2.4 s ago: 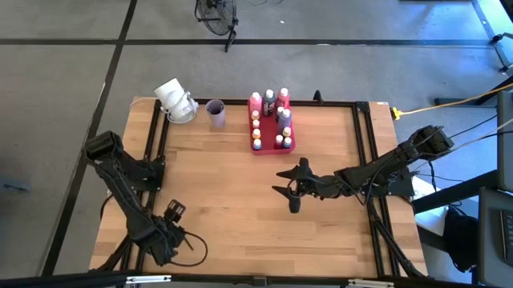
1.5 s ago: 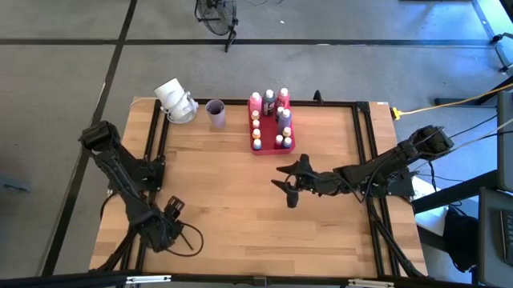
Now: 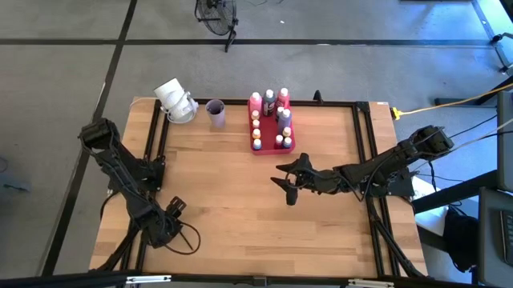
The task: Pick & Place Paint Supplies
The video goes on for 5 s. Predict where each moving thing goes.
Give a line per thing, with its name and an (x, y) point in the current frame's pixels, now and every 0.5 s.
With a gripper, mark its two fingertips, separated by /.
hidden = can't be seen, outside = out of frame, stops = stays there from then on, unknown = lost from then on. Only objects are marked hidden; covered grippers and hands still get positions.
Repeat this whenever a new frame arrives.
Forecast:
thin black paintbrush: (184, 237) (184, 237) (184, 237) (184, 237) (185, 236) (186, 232) (187, 224) (202, 216) (219, 206) (229, 200) (234, 198)
robot's left gripper: (177, 221)/(169, 230) (176, 221)/(169, 230) (175, 221)/(170, 226) (174, 221)/(170, 225) (173, 222)/(171, 223) (172, 222)/(172, 222) (170, 210)/(170, 210) (187, 200)/(187, 200) (202, 188)/(202, 188) (216, 188)/(216, 188) (221, 185)/(221, 185)
robot's right gripper: (271, 178)/(276, 167) (270, 175)/(276, 165) (270, 175)/(276, 165) (270, 175)/(276, 165) (270, 175)/(276, 165) (270, 175)/(276, 165) (268, 184)/(272, 172) (262, 195)/(262, 183) (242, 207)/(244, 192) (241, 199)/(246, 186) (238, 207)/(242, 193)

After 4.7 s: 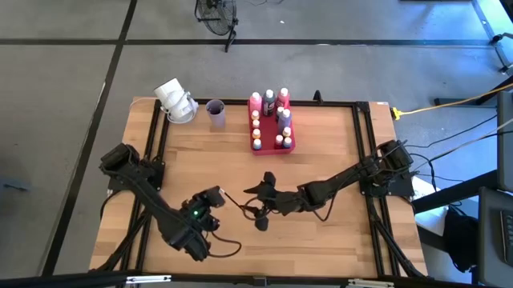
thin black paintbrush: (232, 200) (235, 196) (236, 196) (238, 195) (239, 195) (240, 195) (243, 193) (246, 192) (244, 191) (240, 189) (241, 193)
robot's left gripper: (218, 187)/(218, 187) (222, 184)/(222, 184) (226, 186)/(226, 186) (226, 185)/(226, 185) (226, 186)/(225, 186) (224, 192)/(224, 192) (221, 191)/(219, 194) (197, 166)/(200, 173) (194, 165)/(198, 173) (202, 168)/(205, 173) (228, 184)/(229, 190)
robot's right gripper: (240, 205)/(244, 191) (238, 207)/(241, 192) (239, 206)/(242, 195) (241, 203)/(241, 201) (242, 200)/(242, 199) (242, 201)/(242, 200) (243, 198)/(243, 197) (247, 197)/(247, 196) (241, 193)/(242, 193) (239, 192)/(239, 191) (240, 197)/(241, 197)

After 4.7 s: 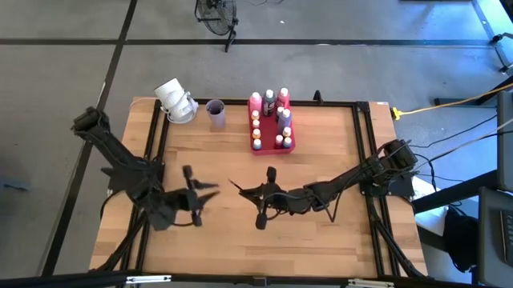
thin black paintbrush: (239, 188) (242, 196) (244, 199) (243, 198) (239, 192) (234, 182) (228, 172) (216, 138) (209, 114) (211, 111) (214, 109)
robot's left gripper: (218, 184)/(219, 189) (237, 190)/(237, 196) (244, 203)/(243, 209) (243, 205)/(242, 211) (246, 195)/(247, 201) (247, 195)/(248, 197) (244, 188)/(244, 189) (208, 129)/(208, 130) (212, 106)/(213, 107) stops
robot's right gripper: (239, 193)/(240, 192) (241, 199)/(241, 198) (242, 202)/(242, 201) (243, 199)/(243, 199) (243, 200)/(244, 199) (244, 200)/(244, 199) (245, 201)/(249, 191) (250, 206)/(256, 191) (250, 206)/(256, 192) (248, 215)/(253, 199) (246, 212)/(250, 197)

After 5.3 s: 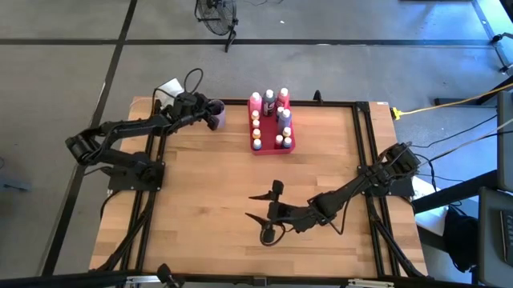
robot's left gripper: (216, 105)/(217, 106) (214, 103)/(219, 107) (212, 103)/(217, 110) (185, 119)/(188, 126) (181, 142)/(181, 142) (195, 143)/(195, 143) (200, 141)/(200, 141) (201, 141)/(201, 141) (204, 143)/(204, 144) (205, 145)/(205, 145) (206, 150)/(206, 150)
robot's right gripper: (245, 213)/(249, 198) (246, 213)/(249, 198) (245, 212)/(249, 197) (244, 209)/(245, 204) (241, 202)/(241, 201) (240, 204)/(240, 204) (241, 203)/(241, 203) (291, 158)/(291, 158) (326, 145)/(326, 145) (306, 174)/(306, 174) (310, 176)/(310, 176)

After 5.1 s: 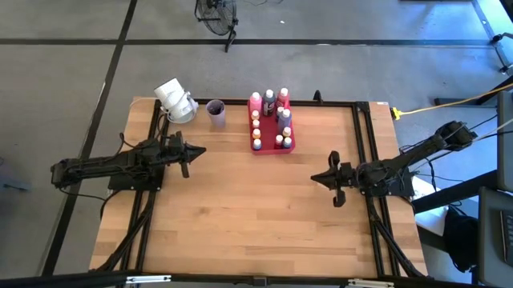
robot's right gripper: (311, 177)/(311, 177) (314, 177)/(314, 177) (319, 181)/(319, 181) (322, 187)/(322, 187) (320, 178)/(320, 178) (323, 172)/(323, 172) stops

